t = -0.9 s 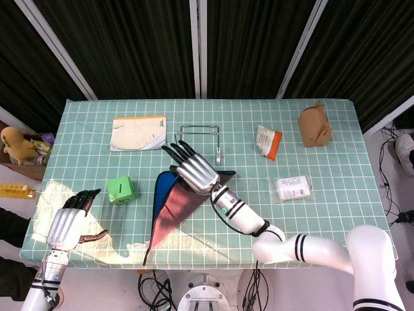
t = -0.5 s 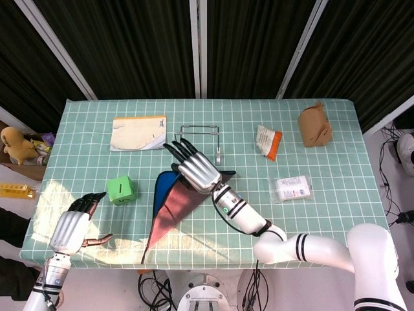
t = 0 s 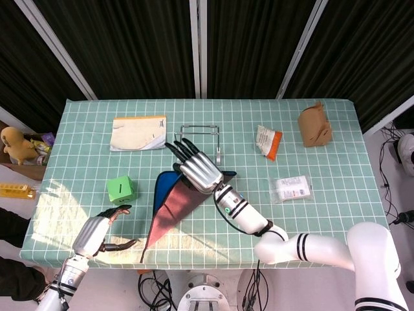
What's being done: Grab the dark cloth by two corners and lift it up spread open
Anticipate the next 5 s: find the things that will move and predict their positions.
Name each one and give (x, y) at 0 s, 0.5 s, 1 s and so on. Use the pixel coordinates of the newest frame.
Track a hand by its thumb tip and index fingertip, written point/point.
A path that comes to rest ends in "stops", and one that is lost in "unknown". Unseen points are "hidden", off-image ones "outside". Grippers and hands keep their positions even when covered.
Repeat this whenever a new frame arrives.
dark cloth with blue side: (179, 199) (179, 198) (179, 197) (179, 196) (182, 192) (191, 187) (197, 171) (195, 144) (193, 128) (195, 146) (194, 145)
left robot hand: (136, 241)/(131, 207) (146, 230)/(140, 213) (152, 235)/(145, 215) (151, 230)/(147, 216) (148, 219)/(146, 206) (151, 201)/(153, 185) (157, 171)/(161, 153) (159, 130)/(160, 115) (161, 100)/(154, 85) (165, 101)/(139, 66) (159, 109)/(137, 64)
right robot hand: (181, 177)/(175, 168) (183, 175)/(178, 167) (184, 174)/(178, 166) (186, 172)/(180, 165) (204, 177)/(198, 167) (230, 183)/(221, 169) (238, 174)/(231, 157) (233, 143)/(226, 127) (227, 111)/(228, 90) (222, 107)/(234, 69) (239, 135)/(245, 91)

